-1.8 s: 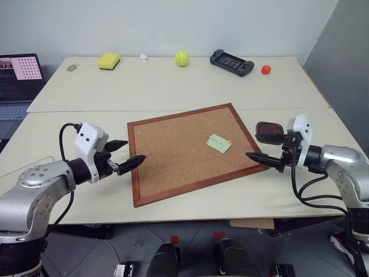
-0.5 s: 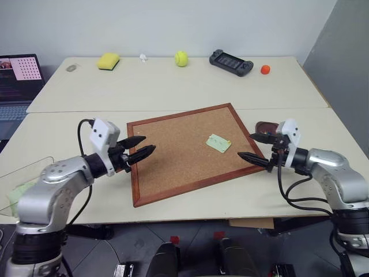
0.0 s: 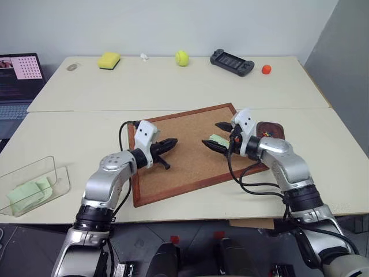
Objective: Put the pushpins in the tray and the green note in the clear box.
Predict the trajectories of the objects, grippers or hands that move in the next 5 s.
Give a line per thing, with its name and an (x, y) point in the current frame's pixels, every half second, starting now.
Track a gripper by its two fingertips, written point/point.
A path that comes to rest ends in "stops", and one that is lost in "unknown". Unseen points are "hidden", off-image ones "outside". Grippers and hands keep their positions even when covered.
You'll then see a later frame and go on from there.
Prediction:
left gripper: (178, 140)/(176, 139) (187, 151)/(186, 150) stops
right gripper: (201, 141)/(215, 124) (202, 143)/(215, 128) (204, 141)/(210, 133) (204, 134)/(207, 130) (204, 126)/(206, 123) (248, 122)/(250, 120) (268, 123)/(272, 121) (265, 125)/(272, 121) (257, 125)/(266, 119) (230, 140)/(238, 132) (224, 143)/(228, 138)

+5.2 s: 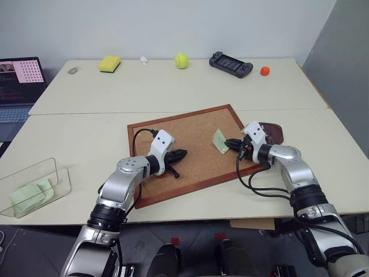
yellow pushpin: (228, 142) hidden hidden hidden hidden (265, 136) (265, 136) hidden (265, 136) hidden hidden
left gripper: (187, 152)/(186, 151) (187, 152)/(186, 151) (188, 152)/(187, 151) (189, 152)/(187, 151) (189, 152)/(187, 151) (189, 152)/(187, 151) (189, 152)/(188, 151) (190, 152)/(188, 151) (189, 152)/(188, 151) (190, 152)/(189, 151) (194, 157)/(189, 151)
right gripper: (224, 143)/(226, 140) (225, 133)/(227, 132) (255, 121)/(257, 119) (266, 129)/(268, 128) (265, 131)/(270, 126) (261, 128)/(270, 122) (236, 138)/(244, 129) (218, 152)/(223, 143) (220, 151)/(222, 148) (219, 133)/(220, 132) (234, 127)/(235, 125)

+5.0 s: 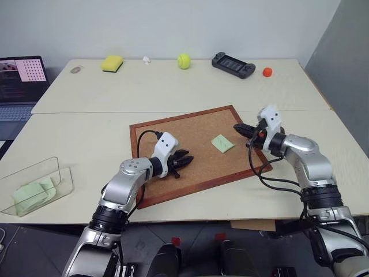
green paper note: (222, 144) (222, 144) (222, 144) (222, 144) (222, 144) (222, 144) (222, 144) (222, 140) (220, 131) (213, 122) (203, 121)
left gripper: (194, 157)/(189, 151) (194, 157)/(189, 151) (190, 153)/(188, 152) (189, 153)/(188, 152) (190, 153)/(189, 152) (190, 153)/(189, 152) (189, 153)/(188, 152) (190, 153)/(189, 152) (189, 150)/(187, 148) (190, 139)/(187, 137) (194, 123)/(190, 124)
right gripper: (234, 127)/(235, 125) (263, 123)/(265, 122) (266, 130)/(268, 128) (266, 131)/(271, 127) (260, 126)/(279, 118) (232, 149)/(242, 133) (225, 154)/(231, 140) (223, 147)/(226, 141) (220, 137)/(222, 135) (213, 131)/(215, 129) (204, 133)/(205, 131)

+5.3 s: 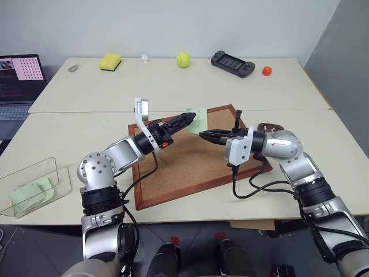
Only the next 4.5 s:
green paper note: (197, 121) (194, 121) (192, 120) (168, 116) (127, 111) (76, 143) (51, 171) (36, 188) stops
left gripper: (196, 114)/(193, 116) (199, 117)/(197, 118) (196, 117)/(195, 117) (171, 112)/(169, 113) (129, 106)/(127, 107) (69, 132)/(67, 132) (34, 153)/(31, 152) (17, 166)/(0, 172) (32, 156)/(0, 164) (129, 128)/(100, 125)
right gripper: (199, 134)/(199, 133) (196, 135)/(197, 134) (194, 135)/(195, 131) (191, 138)/(195, 123) (187, 142)/(196, 114) (175, 151)/(178, 121) (167, 158)/(168, 127) (162, 161)/(163, 129) (165, 163)/(166, 130) (204, 127)/(222, 110)

